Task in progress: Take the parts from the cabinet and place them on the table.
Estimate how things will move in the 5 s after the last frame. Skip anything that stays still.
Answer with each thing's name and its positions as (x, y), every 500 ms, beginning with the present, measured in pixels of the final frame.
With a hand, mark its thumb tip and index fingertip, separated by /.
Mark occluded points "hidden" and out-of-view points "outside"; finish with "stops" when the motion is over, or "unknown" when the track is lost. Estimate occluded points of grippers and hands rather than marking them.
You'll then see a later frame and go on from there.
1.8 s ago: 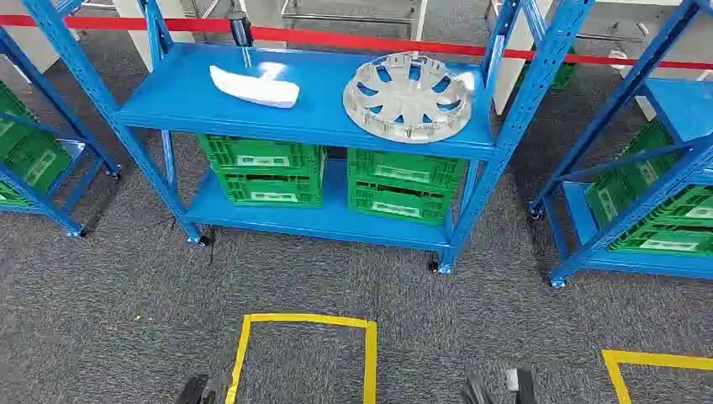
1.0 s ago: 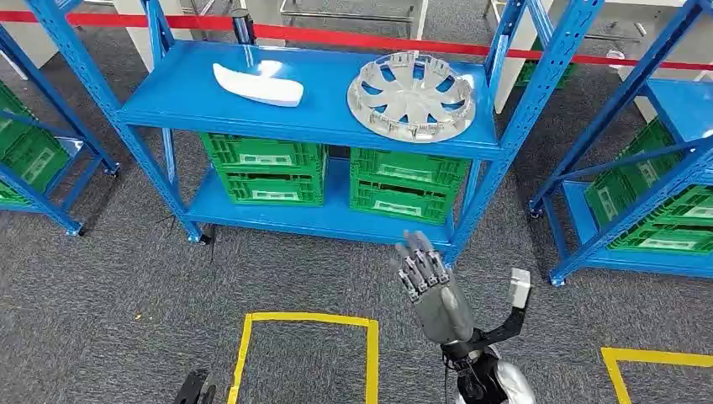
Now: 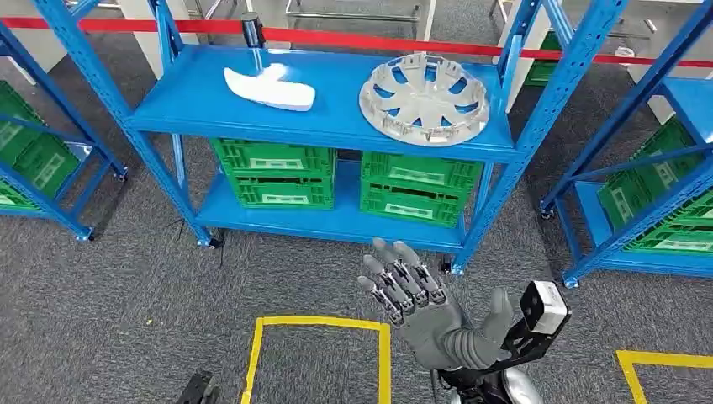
silver wheel hubcap: (423, 99) (422, 98) (428, 99) (431, 103) (430, 109) (433, 115) (437, 123) (437, 133) (437, 145) (442, 160) (436, 173)
right robot hand: (499, 289)/(398, 242) (507, 295)/(400, 246) (514, 297)/(402, 247) (518, 297)/(403, 245) (518, 298)/(400, 246) (517, 299)/(398, 247) (517, 300)/(397, 249) (517, 301)/(396, 250) (515, 306)/(395, 256) (515, 314)/(394, 265) (520, 319)/(398, 270)

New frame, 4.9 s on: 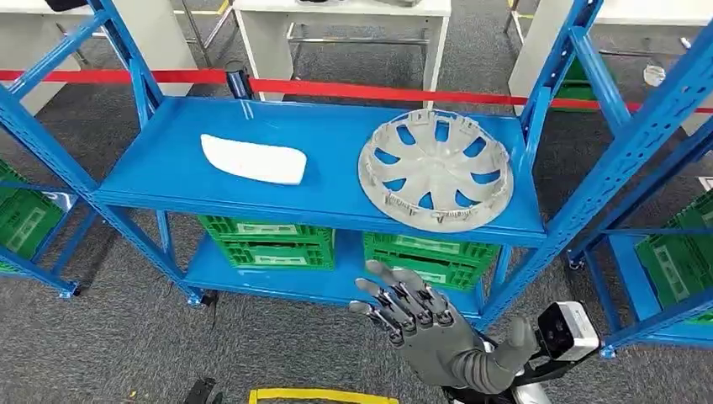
silver wheel hubcap: (436, 170) (437, 187) (438, 204) (442, 210) (446, 215) (445, 218) (444, 219) (444, 219) (444, 219) (452, 221) (442, 219)
right robot hand: (519, 318)/(398, 270) (522, 320)/(400, 269) (526, 323)/(402, 268) (462, 340)/(385, 259) (399, 357)/(367, 251) (368, 344)/(366, 240) (374, 325)/(376, 241) (389, 315)/(386, 250) (405, 305)/(396, 258) (415, 300)/(404, 248) (431, 296)/(416, 257)

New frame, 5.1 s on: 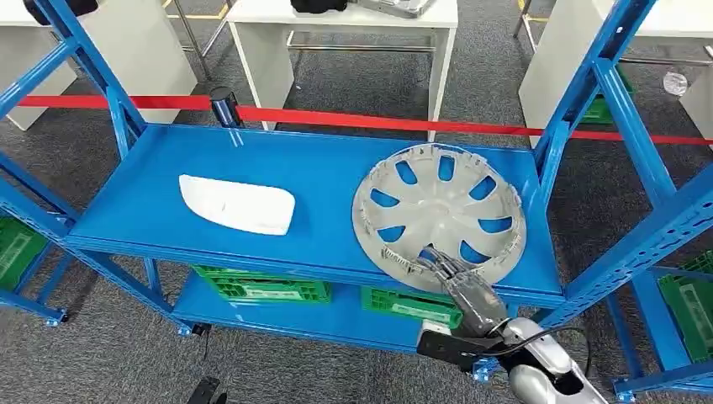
silver wheel hubcap: (439, 219) (439, 219) (439, 219) (438, 219) (438, 219) (446, 221) (460, 220) (475, 218) (481, 205) (472, 174) (437, 161)
right robot hand: (435, 296)/(419, 260) (448, 295)/(433, 248) (459, 295)/(444, 240) (458, 296)/(444, 248) (459, 297)/(444, 255) (462, 295)/(447, 262) (467, 292)/(456, 262) (473, 290)/(465, 259) (475, 271)/(470, 241) (474, 236)/(477, 209) (476, 230)/(489, 205)

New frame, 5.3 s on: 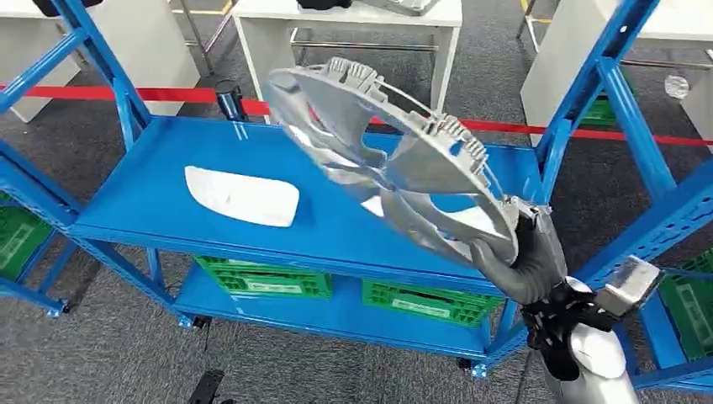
silver wheel hubcap: (394, 167) (375, 173) (344, 192) (317, 221) (296, 222) (294, 228) (292, 234) (296, 234) (308, 226) (335, 213) (343, 213)
right robot hand: (476, 244)/(490, 212) (485, 257)/(470, 220) (479, 276)/(447, 238) (467, 296)/(430, 260) (455, 292)/(414, 259) (450, 299)/(411, 264) (447, 305)/(408, 270) (452, 309)/(412, 273) (463, 307)/(422, 270) (478, 304)/(437, 266) (485, 307)/(442, 267)

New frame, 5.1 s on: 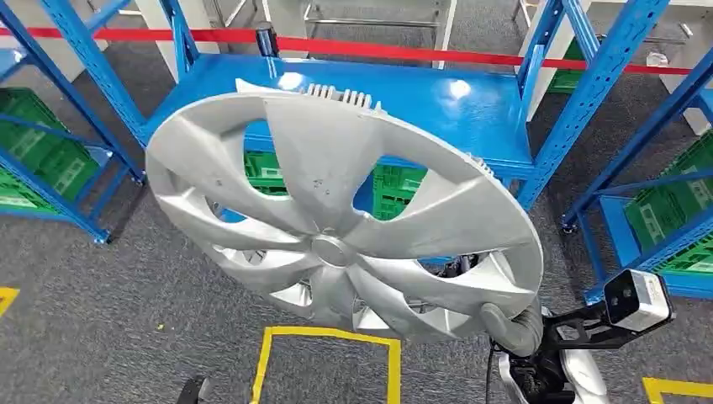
silver wheel hubcap: (344, 214) (342, 216) (341, 218) (339, 225) (335, 227) (336, 229) (336, 233) (336, 236) (336, 240) stops
right robot hand: (486, 308)/(442, 268) (486, 311)/(443, 270) (487, 314)/(443, 272) (487, 319)/(442, 278) (487, 321)/(440, 280) (485, 322)/(439, 281) (485, 326)/(440, 286) (486, 331)/(441, 291) (485, 336)/(441, 297) (484, 341)/(441, 302) (488, 344)/(445, 306)

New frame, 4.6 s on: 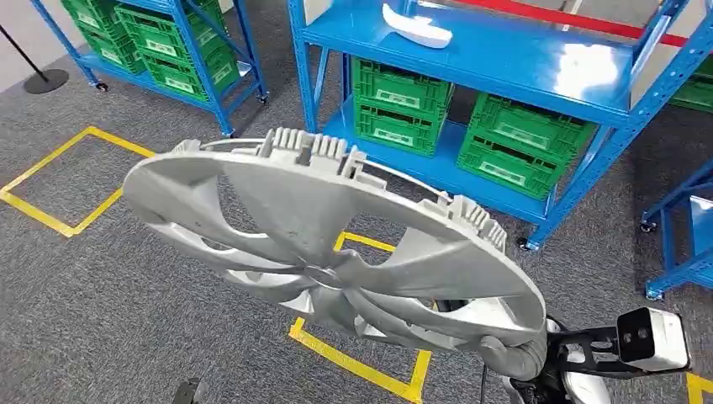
right robot hand: (483, 342)/(441, 304) (489, 344)/(446, 306) (491, 347)/(448, 310) (493, 352)/(449, 315) (495, 354)/(451, 315) (497, 354)/(453, 315) (499, 354)/(455, 313) (504, 354)/(458, 314) (507, 353)/(462, 314) stops

